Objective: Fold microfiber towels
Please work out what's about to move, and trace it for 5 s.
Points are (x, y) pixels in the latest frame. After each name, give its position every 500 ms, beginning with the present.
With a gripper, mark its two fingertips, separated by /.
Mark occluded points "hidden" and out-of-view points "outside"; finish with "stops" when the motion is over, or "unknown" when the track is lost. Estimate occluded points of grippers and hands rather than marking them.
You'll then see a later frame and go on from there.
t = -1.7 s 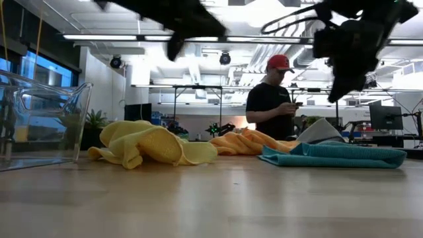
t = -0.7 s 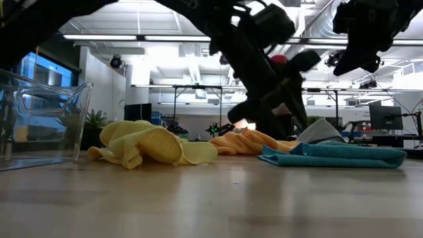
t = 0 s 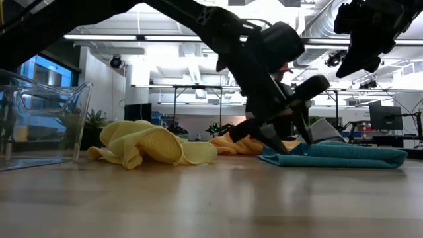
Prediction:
teal microfiber towel: (334, 155) (341, 155) (347, 155) (348, 155) (348, 150) (344, 144) (345, 151) (346, 154) (348, 155) (353, 155) (353, 155)
robot's left gripper: (291, 158)/(313, 148) (309, 150)/(330, 138) (308, 151)/(323, 143) (320, 143)/(320, 143) (326, 120)/(326, 120) (309, 108)/(309, 108) (307, 125)/(307, 125) (297, 148)/(304, 145) (297, 159)/(315, 152) (308, 155)/(324, 147) (314, 154)/(330, 146)

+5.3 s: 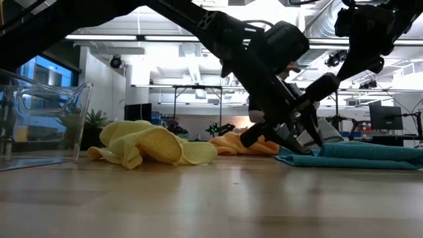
robot's left gripper: (309, 156)/(324, 148) (313, 154)/(329, 146) (302, 157)/(317, 151) (296, 160)/(311, 153) (307, 160)/(323, 153) (314, 158)/(329, 150) (319, 155)/(326, 151) (321, 145)/(323, 144) (316, 148)/(324, 143) (320, 145)/(330, 138) (321, 134)/(331, 128)
robot's right gripper: (338, 81)/(338, 81) (338, 81)/(338, 81) (373, 100)/(373, 100) (384, 155)/(384, 155) (370, 156)/(370, 156) (370, 159)/(370, 159) stops

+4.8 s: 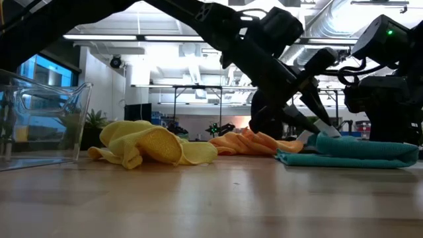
teal microfiber towel: (349, 153) (349, 154) (349, 154) (348, 152) (348, 149) (343, 149) (336, 150) (335, 151) (336, 154) stops
robot's left gripper: (321, 132)/(331, 125) (316, 141)/(326, 135) (316, 150)/(326, 144) (321, 149)/(327, 146) (328, 125)/(329, 125) (309, 117)/(309, 117) (294, 128)/(294, 128) (292, 129)/(294, 128) (277, 131)/(288, 128) (261, 45)/(269, 38) outside
robot's right gripper: (371, 159)/(371, 159) (371, 159)/(371, 159) (371, 159)/(371, 159) (371, 159)/(371, 159) (361, 140)/(361, 140) (366, 119)/(366, 119) (370, 117)/(370, 117) (370, 117)/(370, 117) (368, 116)/(368, 116) (360, 107)/(364, 113) (351, 98)/(365, 116)

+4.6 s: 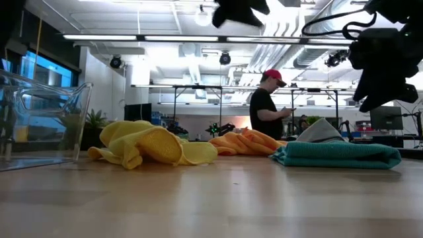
teal microfiber towel: (336, 155) (336, 155) (336, 155) (336, 155) (336, 155) (348, 155) (393, 155) stops
robot's left gripper: (261, 27)/(268, 17) outside outside outside outside outside outside outside (174, 43)/(173, 22) (187, 116)/(179, 115) (187, 131)/(181, 142)
robot's right gripper: (355, 102)/(362, 112) (351, 100)/(367, 118) (348, 123)/(377, 139) (318, 104)/(339, 124) (303, 130)/(304, 131) (326, 166)/(326, 166) (392, 161)/(392, 161) (384, 138)/(384, 138) (331, 98)/(331, 98) (329, 100)/(329, 100) (330, 101)/(330, 101)

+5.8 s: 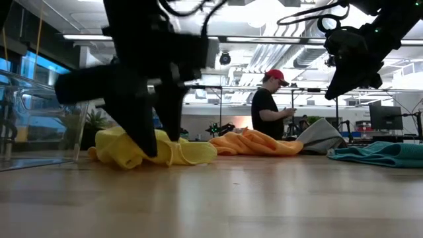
yellow microfiber towel: (149, 148) (150, 148) (151, 145) (183, 131) (223, 128) (246, 127) (246, 128) (245, 128) (246, 128) (246, 128) (245, 131)
robot's left gripper: (173, 143)/(152, 157) (181, 151)/(167, 163) (179, 150)/(178, 151) (218, 99)/(218, 99) (261, 80)/(261, 80) (254, 91)/(254, 91) (252, 93)/(252, 93) (252, 94)/(252, 94) (253, 93)/(253, 93) (254, 92)/(254, 92) (229, 104)/(228, 103)
robot's right gripper: (327, 100)/(327, 100) (325, 99)/(325, 99) (325, 99)/(325, 99) (325, 99)/(325, 99) (323, 97)/(323, 97) (315, 75)/(315, 87) (317, 120)/(308, 117) (283, 127)/(282, 118) (292, 116)/(291, 109) (296, 112)/(296, 112) (303, 116)/(303, 116)

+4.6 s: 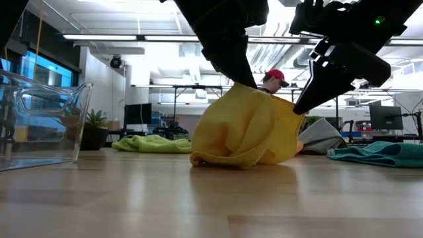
yellow microfiber towel: (246, 128) (245, 132) (262, 138) (280, 128) (287, 112) (278, 104) (269, 96) (241, 94) (230, 105) (231, 118) (230, 116)
robot's left gripper: (254, 92)/(254, 92) (218, 106)/(215, 104) (206, 72)/(202, 62) (252, 62)/(255, 47) (212, 2)/outside outside outside (191, 43)/(190, 24) (180, 80)/(180, 70) (176, 99)/(172, 95) (187, 150)/(182, 146)
robot's right gripper: (296, 113)/(296, 113) (305, 117)/(305, 117) (316, 117)/(316, 117) (330, 110)/(330, 110) outside outside outside outside (241, 25)/(241, 25) (249, 29)/(249, 29) (249, 28)/(249, 28)

